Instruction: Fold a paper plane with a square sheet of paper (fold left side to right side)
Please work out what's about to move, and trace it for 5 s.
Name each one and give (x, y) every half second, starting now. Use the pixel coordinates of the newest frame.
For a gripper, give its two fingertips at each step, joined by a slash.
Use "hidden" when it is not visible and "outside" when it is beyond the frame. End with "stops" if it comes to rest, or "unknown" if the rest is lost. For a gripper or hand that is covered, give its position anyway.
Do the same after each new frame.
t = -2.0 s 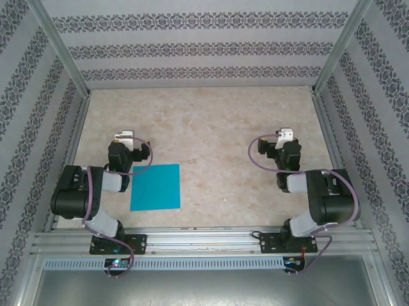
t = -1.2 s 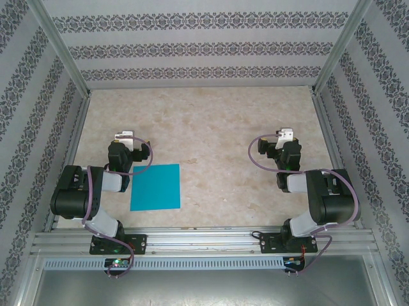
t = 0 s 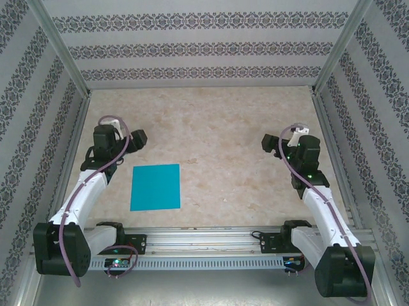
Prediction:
blue sheet of paper: (156, 187) (156, 187) (176, 176) (191, 167) (198, 162) (204, 158) (204, 158) (205, 157) (206, 155) (208, 153) (213, 146)
robot's left gripper: (127, 139)/(143, 134) (158, 180)/(169, 175) (174, 179)/(184, 175) (202, 161)/(211, 157) (208, 155)/(219, 151) (189, 164)/(197, 161) (188, 169)/(194, 166) (189, 168)/(195, 166) (191, 167)/(197, 165) (184, 166)/(193, 162) (170, 149)/(181, 145)
robot's right gripper: (267, 135)/(288, 140) (259, 143)/(276, 151) (259, 143)/(277, 151) (261, 146)/(279, 154) (254, 148)/(272, 154) (218, 141)/(238, 141) (208, 147)/(227, 145) (205, 149)/(224, 146) (203, 153)/(215, 151) (203, 157)/(210, 157) (212, 142)/(216, 143)

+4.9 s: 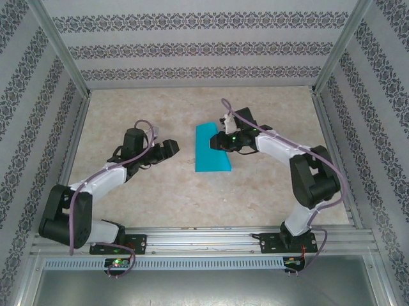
blue sheet of paper: (212, 149) (219, 134) (208, 139) (208, 141) (206, 163) (204, 166) (204, 166) (209, 165) (212, 165) stops
robot's left gripper: (169, 153)/(180, 148) (176, 138)/(184, 141) (193, 136)/(195, 141) (195, 140)/(195, 140) (192, 161)/(192, 161) (189, 165)/(189, 165) (188, 165)/(191, 164) (198, 159)/(205, 156) (206, 162)/(211, 160) (208, 161)/(208, 161) (207, 161)/(207, 161)
robot's right gripper: (210, 146)/(214, 147) (216, 133)/(217, 133) (210, 138)/(210, 137) (217, 135)/(222, 135) (227, 145)/(235, 147) (223, 164)/(223, 164) (223, 168)/(223, 168) (222, 167)/(223, 168) (221, 167)/(222, 167) (221, 166)/(222, 166) (221, 156)/(229, 159)

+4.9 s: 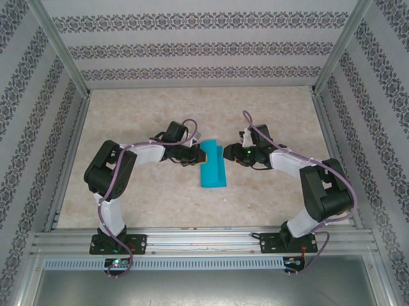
robot's left gripper: (207, 161)/(207, 161) (207, 161)/(207, 161) (202, 158)/(207, 156) (196, 166)/(206, 164) (201, 167)/(209, 165) stops
robot's right gripper: (223, 155)/(231, 159) (212, 161)/(216, 163) (215, 161)/(215, 161) (217, 163)/(217, 163) (217, 163)/(218, 163) (221, 159)/(227, 161) (236, 158)/(243, 161) stops

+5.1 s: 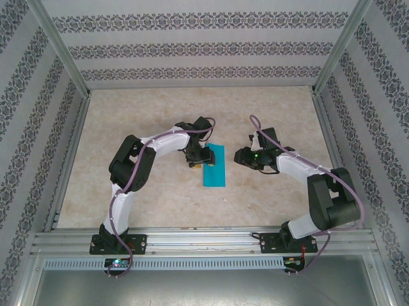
robot's left gripper: (201, 169)/(211, 168) (201, 169)/(211, 168) (201, 168)/(211, 167) (199, 164)/(211, 163) (213, 164)/(215, 164) (206, 168)/(207, 168) (197, 167)/(198, 167) (209, 163)/(209, 163) (209, 168)/(209, 168) stops
robot's right gripper: (235, 159)/(242, 162) (219, 165)/(219, 165) (219, 167)/(219, 167) (219, 167)/(219, 167) (219, 167)/(219, 167) (219, 167)/(219, 167) (218, 167)/(218, 167) (218, 167)/(218, 167) (218, 167)/(218, 167) (218, 167)/(218, 167) (217, 162)/(217, 162)

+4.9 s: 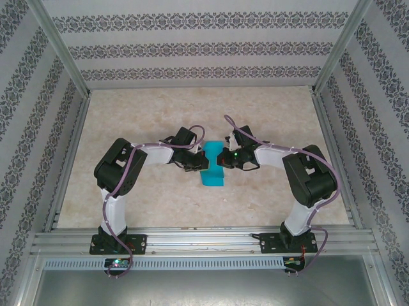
robot's left gripper: (208, 168)/(208, 168) (208, 168)/(208, 168) (209, 168)/(209, 168) (208, 171)/(208, 171) (205, 181)/(205, 181) (206, 186)/(206, 186) (204, 190)/(204, 190) (205, 169)/(205, 169) stops
robot's right gripper: (217, 163)/(217, 163) (213, 159)/(213, 159) (212, 161)/(212, 161) (213, 161)/(213, 161) (213, 161)/(213, 161) (213, 162)/(213, 162) (213, 162)/(213, 162) (213, 162)/(213, 162) (213, 162)/(213, 162) (216, 159)/(216, 159) (213, 175)/(213, 175)

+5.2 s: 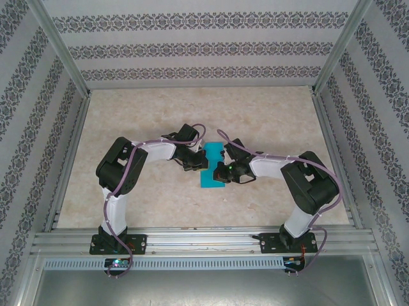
robot's left gripper: (207, 169)/(207, 169) (209, 165)/(209, 165) (207, 163)/(207, 163) (205, 160)/(205, 160) (204, 147)/(204, 147) (204, 142)/(204, 142) (200, 133)/(200, 133) (193, 142)/(193, 142) (206, 158)/(206, 158) (206, 157)/(206, 157) (204, 161)/(204, 161)
robot's right gripper: (214, 179)/(214, 179) (215, 179)/(215, 179) (215, 179)/(215, 179) (216, 178)/(216, 178) (216, 174)/(216, 174) (216, 173)/(216, 173) (216, 172)/(216, 172) (216, 172)/(216, 172) (216, 172)/(216, 172) (216, 172)/(216, 172) (222, 163)/(227, 166)

